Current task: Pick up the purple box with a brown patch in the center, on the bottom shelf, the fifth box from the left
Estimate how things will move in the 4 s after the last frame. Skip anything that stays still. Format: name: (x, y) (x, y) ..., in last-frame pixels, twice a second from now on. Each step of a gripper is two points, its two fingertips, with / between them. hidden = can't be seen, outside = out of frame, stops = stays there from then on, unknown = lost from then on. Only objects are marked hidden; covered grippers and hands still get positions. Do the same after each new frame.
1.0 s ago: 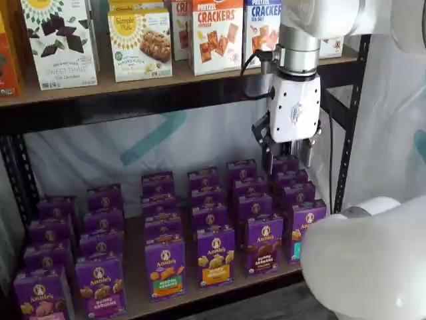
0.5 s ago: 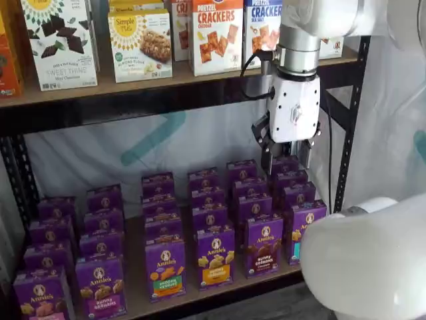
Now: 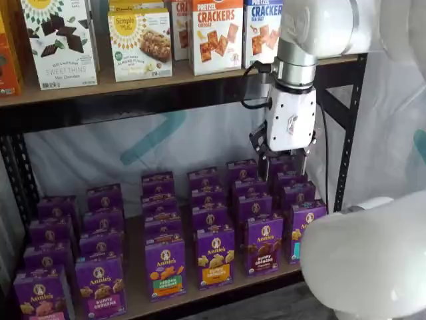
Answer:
white robot gripper with black fingers: (265, 181)/(303, 175) (263, 195)/(299, 189) (260, 210)/(295, 204) (259, 223)/(292, 218) (257, 232)/(290, 226) (259, 237)/(289, 232) (256, 238)/(285, 232) (251, 236)/(279, 230) (249, 231)/(276, 225)

